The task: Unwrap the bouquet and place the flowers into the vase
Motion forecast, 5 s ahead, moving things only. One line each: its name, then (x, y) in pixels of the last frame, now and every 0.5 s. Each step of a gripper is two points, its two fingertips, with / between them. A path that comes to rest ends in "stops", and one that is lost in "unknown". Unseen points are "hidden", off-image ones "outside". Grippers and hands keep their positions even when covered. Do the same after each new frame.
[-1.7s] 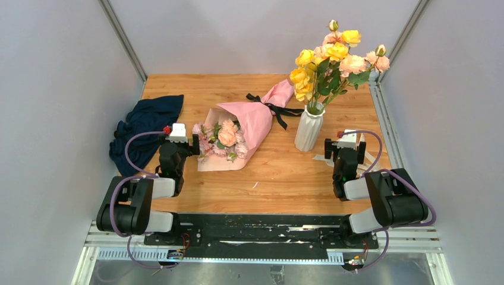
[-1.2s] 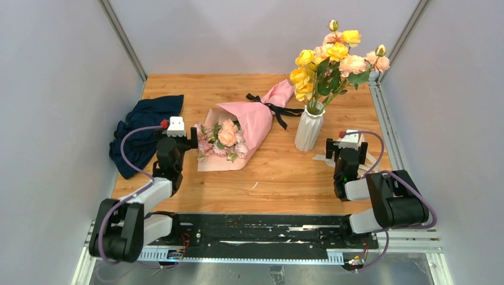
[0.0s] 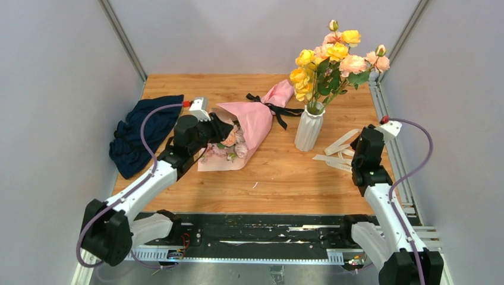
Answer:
white ribbed vase: (310, 128) (310, 128) (310, 128) (310, 128) (310, 128) (314, 126) (320, 124) (320, 123) (320, 122) (320, 120) (321, 115)
yellow and peach roses: (334, 66) (334, 66) (334, 66) (334, 66) (335, 66) (340, 64) (348, 62) (350, 61) (350, 61) (350, 60) (352, 57)
robot's left gripper: (229, 126)/(233, 126) (262, 140)/(262, 140) (278, 150)/(278, 150) (286, 151)/(286, 151) (293, 147)/(293, 147) (299, 143)/(299, 143) (305, 139)/(305, 139) (297, 143)/(297, 143) (290, 145)/(290, 145) (285, 145)/(285, 145) (285, 145)/(285, 145)
robot's right gripper: (363, 134)/(367, 136) (348, 147)/(348, 147) (339, 147)/(339, 147) (335, 151)/(335, 151) (333, 152)/(333, 152) (333, 150)/(333, 150) (332, 151)/(332, 151) (327, 143)/(327, 143) (319, 147)/(319, 147) (314, 145)/(314, 145) (313, 139)/(313, 139)

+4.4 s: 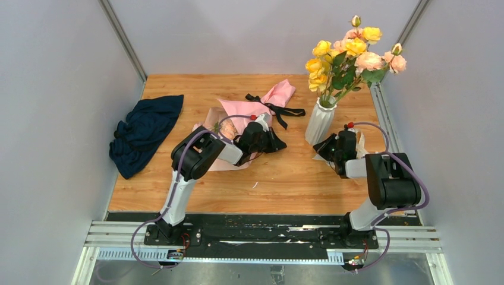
pink paper-wrapped bouquet: (239, 127) (239, 127) (239, 127) (239, 128) (239, 128) (238, 128) (238, 128) (232, 124) (222, 116) (212, 109) (210, 109)
black ribbon: (275, 109) (275, 109) (275, 109) (275, 109) (275, 109) (275, 109) (275, 109) (269, 109) (259, 109) (250, 109) (249, 108)
white ribbed vase: (320, 121) (320, 117) (321, 108) (324, 100) (324, 95) (324, 93) stops
yellow and peach roses: (350, 61) (351, 58) (354, 54) (359, 50) (360, 46) (360, 44) stops
robot's left gripper: (286, 145)/(286, 145) (285, 145)/(285, 145) (282, 148)/(282, 148) (276, 149)/(276, 149) (275, 148)/(275, 148) (273, 147)/(273, 147) (271, 147)/(271, 147) (251, 141)/(267, 140) (221, 136)/(236, 129) (211, 132)/(226, 125) (213, 131)/(227, 124)
robot's right gripper: (314, 146)/(314, 146) (313, 142)/(313, 142) (311, 132)/(311, 132) (311, 125)/(311, 125) (310, 119)/(310, 119) (311, 114)/(311, 114) (311, 117)/(311, 117) (279, 126)/(285, 129) (263, 106)/(274, 108) (261, 89)/(272, 91) (266, 103)/(275, 105)

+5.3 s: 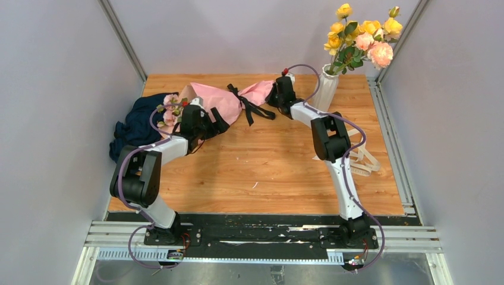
pink paper-wrapped bouquet: (209, 109) (213, 111) (214, 112) (214, 113) (214, 113) (214, 114) (217, 117) (218, 117) (219, 117) (221, 117) (224, 118)
black ribbon: (249, 106) (254, 113) (252, 114) (251, 114) (251, 113) (252, 115) (254, 125) (249, 131) (249, 132) stops
robot's left gripper: (214, 132)/(229, 125) (215, 136)/(230, 130) (211, 144)/(227, 137) (209, 150)/(225, 144) (208, 150)/(224, 144) (207, 153)/(223, 147) (205, 150)/(221, 144) (207, 140)/(224, 134) (206, 144)/(223, 139) (207, 145)/(223, 140) (207, 149)/(221, 143)
robot's right gripper: (267, 99)/(267, 100) (273, 109)/(273, 109) (273, 131)/(273, 131) (270, 109)/(284, 115) (273, 102)/(277, 104) (277, 107)/(277, 107) (279, 125)/(279, 125) (275, 145)/(275, 145) (263, 124)/(276, 125) (275, 127)/(283, 127) (271, 106)/(271, 106)

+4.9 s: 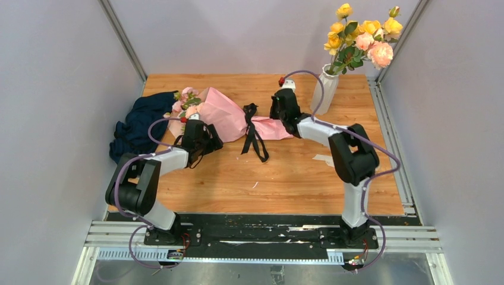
pink paper-wrapped bouquet: (222, 117) (230, 118) (235, 119) (237, 119) (238, 119) stops
black ribbon: (253, 132) (248, 138) (245, 142) (242, 141) (240, 141) (238, 141) (240, 140) (240, 141) (239, 143) (239, 146) (246, 149)
robot's left gripper: (208, 148)/(222, 143) (205, 141)/(221, 135) (212, 126)/(228, 121) (207, 126)/(224, 121) (220, 134)/(238, 132) (222, 136)/(240, 134) (223, 138)/(241, 136) (225, 142)/(243, 141) (239, 111)/(257, 109) (245, 121)/(262, 118) (243, 122)/(260, 119)
robot's right gripper: (272, 109)/(272, 109) (272, 121)/(272, 121) (256, 148)/(256, 148) (262, 136)/(265, 136) (261, 135)/(273, 137) (256, 126)/(264, 132) (257, 118)/(262, 126) (261, 124)/(261, 124) (255, 123)/(255, 123) (257, 137)/(257, 137) (271, 152)/(271, 152)

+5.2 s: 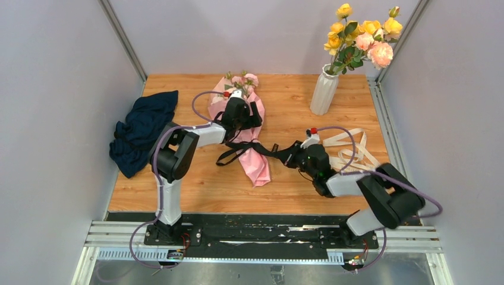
black ribbon: (249, 150) (263, 150) (266, 150) (269, 151) (267, 155) (268, 156) (272, 153) (283, 142) (289, 141) (288, 151) (286, 155)
robot's left gripper: (244, 122)/(261, 119) (246, 123)/(262, 120) (248, 124)/(264, 121) (246, 122)/(262, 119) (249, 125)/(265, 123) (248, 127)/(264, 125) (248, 126)/(264, 124) (247, 126)/(263, 125) (242, 126)/(259, 126) (240, 122)/(258, 122) (231, 148)/(249, 148)
robot's right gripper: (276, 152)/(276, 152) (293, 152)/(293, 152) (301, 152)/(301, 152) (300, 155)/(313, 156) (286, 144)/(298, 144) (266, 151)/(274, 150) (271, 148)/(271, 148) (325, 130)/(325, 130) (356, 128)/(356, 128) (318, 134)/(334, 137) (289, 148)/(300, 149)

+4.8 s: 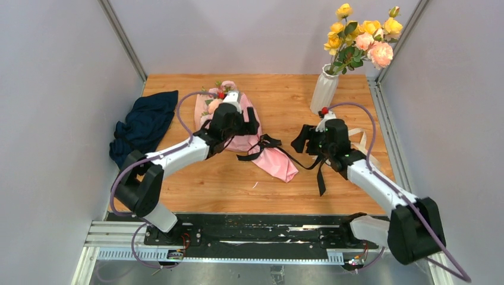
pink paper-wrapped bouquet: (240, 127) (241, 124) (253, 120) stops
black ribbon: (288, 156) (283, 155) (277, 160) (278, 163) (280, 163) stops
robot's left gripper: (240, 124)/(258, 124) (233, 144)/(251, 143) (239, 126)/(257, 127) (222, 133)/(243, 139) (222, 155)/(239, 169) (224, 154)/(239, 167) (234, 160)/(234, 160) (228, 150)/(228, 150) (225, 158)/(239, 169) (235, 164)/(235, 164) (232, 161)/(232, 161)
robot's right gripper: (292, 143)/(306, 144) (279, 154)/(288, 154) (259, 166)/(268, 165) (261, 152)/(270, 150) (261, 154)/(270, 151) (262, 153)/(271, 151) (265, 152)/(275, 149) (265, 151)/(274, 149) (262, 149)/(271, 147) (262, 149)/(271, 147) (249, 144)/(253, 144)

